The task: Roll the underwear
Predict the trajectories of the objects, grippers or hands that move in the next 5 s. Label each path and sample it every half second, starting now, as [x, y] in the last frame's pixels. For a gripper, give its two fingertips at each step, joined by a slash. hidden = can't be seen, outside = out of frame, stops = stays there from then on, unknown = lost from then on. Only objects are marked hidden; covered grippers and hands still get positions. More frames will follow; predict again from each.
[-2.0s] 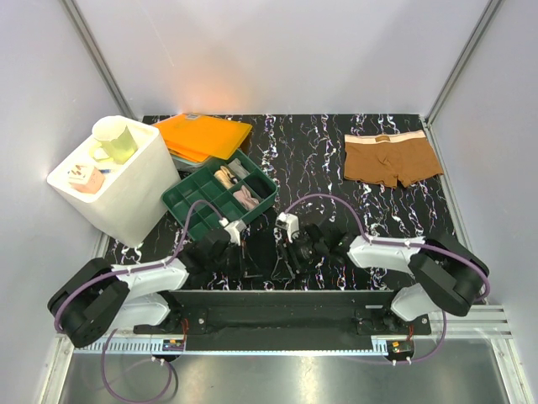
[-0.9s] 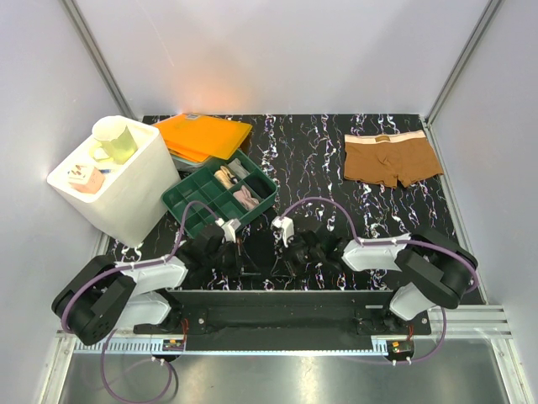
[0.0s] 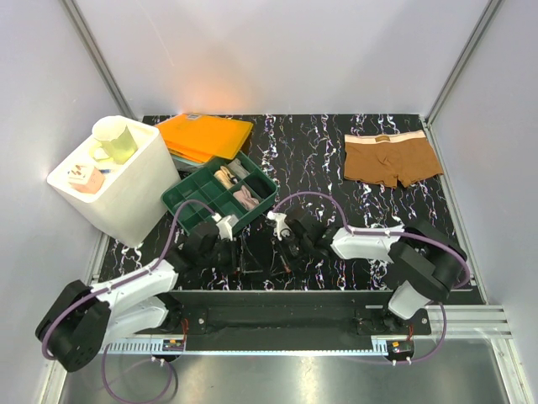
black underwear: [259, 252] [257, 252] [257, 252] [258, 250] [259, 251] [259, 251] [259, 251] [255, 255] [251, 264] [255, 272] [258, 273]
robot's left gripper: [251, 269]/[261, 268] [242, 270]/[255, 269] [245, 270]/[253, 269] [254, 264]/[255, 264] [260, 263]/[261, 263] [260, 264]/[261, 264] [260, 264]/[261, 264] [255, 264]/[258, 264] [240, 269]/[251, 269] [236, 269]/[246, 270] [236, 267]/[245, 266]
robot's right gripper: [272, 272]/[272, 272] [272, 269]/[272, 269] [271, 269]/[271, 269] [270, 270]/[277, 267] [268, 271]/[277, 258] [267, 278]/[273, 266] [268, 276]/[276, 264] [267, 267]/[267, 267] [261, 283]/[261, 283] [261, 285]/[261, 285] [266, 286]/[266, 286]

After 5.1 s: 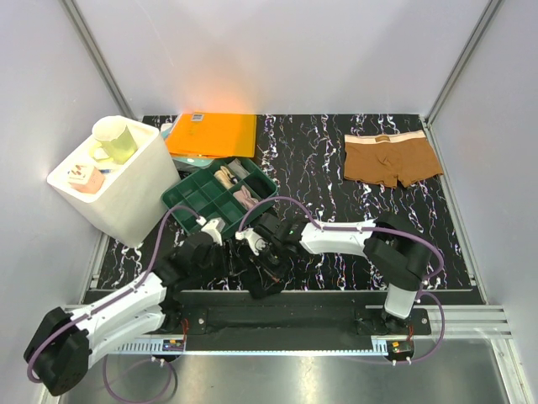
black underwear: [258, 273] [260, 272] [263, 262] [269, 251] [274, 248] [274, 249] [272, 252] [268, 258] [267, 265] stops
robot's left gripper: [237, 267]/[246, 266] [246, 266]/[255, 265] [260, 260]/[260, 260] [269, 245]/[269, 245] [272, 240]/[272, 240] [272, 240]/[272, 240] [271, 240]/[271, 240] [256, 239]/[266, 239] [247, 242]/[257, 242] [253, 263]/[262, 265] [261, 269]/[269, 272]
robot's right gripper: [266, 286]/[266, 286] [267, 285]/[267, 285] [271, 281]/[271, 281] [277, 270]/[277, 270] [279, 268]/[279, 268] [280, 272]/[280, 272] [278, 277]/[278, 277] [273, 276]/[273, 276] [272, 282]/[272, 282] [274, 284]/[274, 284] [275, 278]/[275, 278]

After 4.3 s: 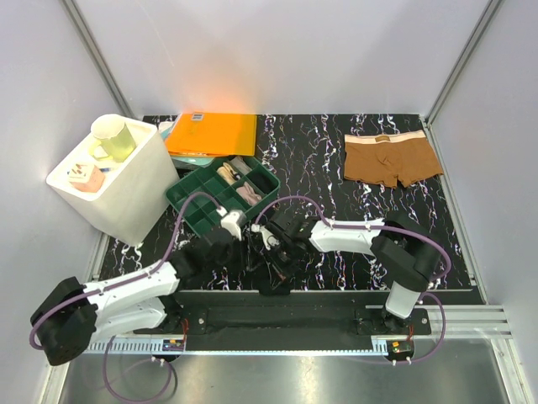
robot's left gripper: [253, 256]/[262, 258] [259, 264]/[267, 266] [260, 271]/[267, 273] [265, 271]/[265, 271] [267, 270]/[267, 270] [264, 270]/[264, 270] [265, 270]/[265, 270] [261, 270]/[261, 270] [249, 259]/[259, 260] [244, 267]/[257, 270] [251, 267]/[266, 272]
robot's right gripper: [274, 285]/[274, 285] [274, 281]/[274, 281] [274, 277]/[274, 277] [273, 277]/[276, 275] [284, 274]/[296, 265] [280, 278]/[290, 265] [278, 284]/[286, 269] [275, 279]/[275, 279] [272, 285]/[272, 285] [274, 284]/[274, 284] [276, 282]/[276, 282]

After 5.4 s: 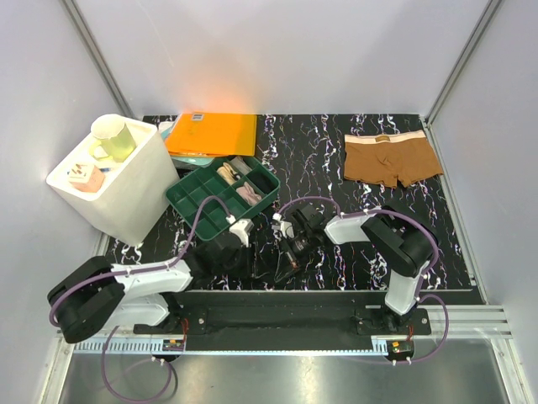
black underwear: [266, 266] [266, 265] [266, 265] [266, 264] [266, 264] [266, 264] [267, 265] [271, 269] [275, 272] [278, 270] [280, 269]
robot's left gripper: [258, 268]/[268, 269] [268, 267]/[268, 267] [268, 266]/[268, 266] [267, 266]/[267, 266] [266, 267]/[266, 267] [265, 267]/[265, 267] [259, 261]/[265, 262] [250, 255]/[257, 255] [247, 256]/[254, 257] [257, 263]/[263, 264] [266, 263]/[273, 265]
robot's right gripper: [277, 280]/[277, 280] [275, 274]/[282, 273] [271, 272]/[280, 260] [267, 281]/[273, 269] [270, 284]/[275, 275] [270, 279]/[272, 276] [267, 283]/[267, 283] [272, 281]/[272, 281] [270, 279]/[270, 279] [278, 275]/[278, 275] [281, 273]/[281, 273]

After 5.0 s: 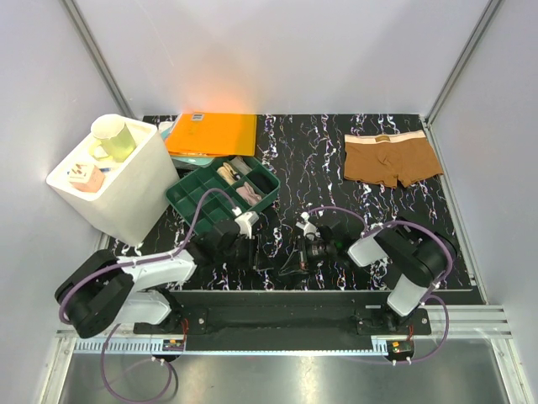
robot's left gripper: [265, 264]/[273, 265] [273, 259]/[279, 260] [281, 258]/[281, 258] [276, 263]/[276, 263] [277, 264]/[277, 264] [283, 265]/[283, 265] stops
robot's right gripper: [281, 273]/[281, 273] [281, 273]/[281, 273] [281, 267]/[284, 268] [286, 265]/[296, 265] [295, 267]/[295, 267] [294, 271]/[294, 271] [292, 266]/[303, 267] [294, 278]/[308, 282] [290, 276]/[305, 282] [290, 277]/[300, 281] [294, 278]/[297, 279]

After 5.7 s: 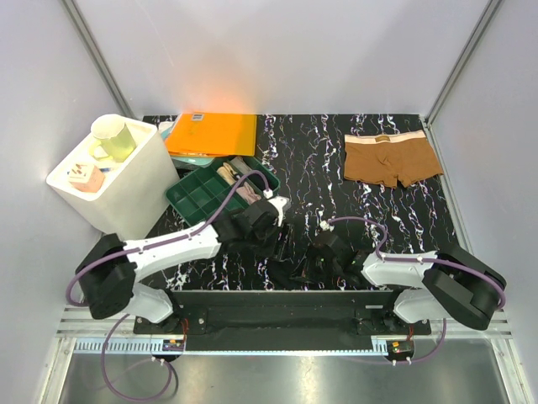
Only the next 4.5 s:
robot's left gripper: [274, 250]/[289, 256] [262, 262]/[277, 266] [269, 266]/[278, 267] [276, 265]/[277, 266] [274, 266]/[275, 266] [274, 266]/[275, 266] [274, 266]/[275, 266] [273, 266]/[274, 266] [259, 259]/[276, 262] [257, 261]/[274, 262]
robot's right gripper: [292, 277]/[292, 277] [292, 276]/[292, 276] [292, 276]/[292, 276] [291, 271]/[305, 276] [293, 269]/[310, 273] [268, 276]/[282, 270] [271, 286]/[281, 278] [278, 282]/[281, 279] [280, 283]/[280, 283] [279, 284]/[279, 284]

